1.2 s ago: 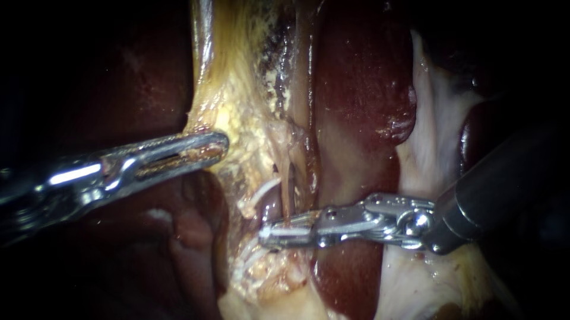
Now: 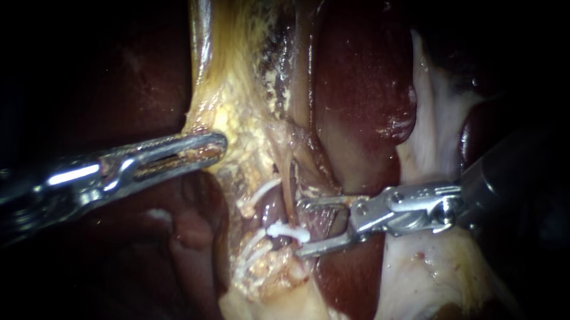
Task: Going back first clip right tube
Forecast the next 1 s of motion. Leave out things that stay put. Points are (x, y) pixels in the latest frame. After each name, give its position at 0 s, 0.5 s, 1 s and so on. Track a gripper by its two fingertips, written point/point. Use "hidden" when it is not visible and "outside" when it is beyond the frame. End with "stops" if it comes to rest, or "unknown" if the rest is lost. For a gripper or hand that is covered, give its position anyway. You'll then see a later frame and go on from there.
left gripper: (224, 139)/(224, 152) (225, 139)/(225, 152) (244, 128)/(244, 140)
right gripper: (300, 201)/(298, 253) (329, 174)/(330, 231) (337, 160)/(338, 220)

